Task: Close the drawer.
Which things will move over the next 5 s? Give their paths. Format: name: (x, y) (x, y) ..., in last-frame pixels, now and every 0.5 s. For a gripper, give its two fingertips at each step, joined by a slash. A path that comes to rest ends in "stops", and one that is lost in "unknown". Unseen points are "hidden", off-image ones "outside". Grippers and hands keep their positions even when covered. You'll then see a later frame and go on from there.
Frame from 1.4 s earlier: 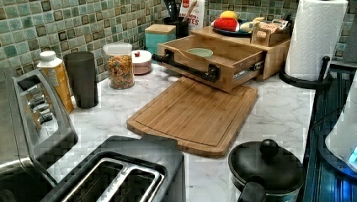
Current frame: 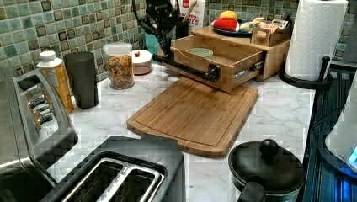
wooden drawer with black handle: (210, 62) (210, 62) (210, 62) (210, 62) (210, 62) (213, 61) (221, 58) (229, 54) (238, 51) stops
small green bowl: (200, 55) (200, 55) (200, 55) (200, 55) (200, 55) (202, 54) (211, 50) hidden hidden hidden hidden
black robot gripper: (168, 54)/(165, 52) (164, 64)/(161, 62) (161, 68)/(158, 66) (166, 73)/(163, 71) (170, 74)/(167, 71) (180, 70)/(177, 68) (192, 65)/(188, 63) (203, 61)/(200, 59) (214, 56)/(211, 55) stops

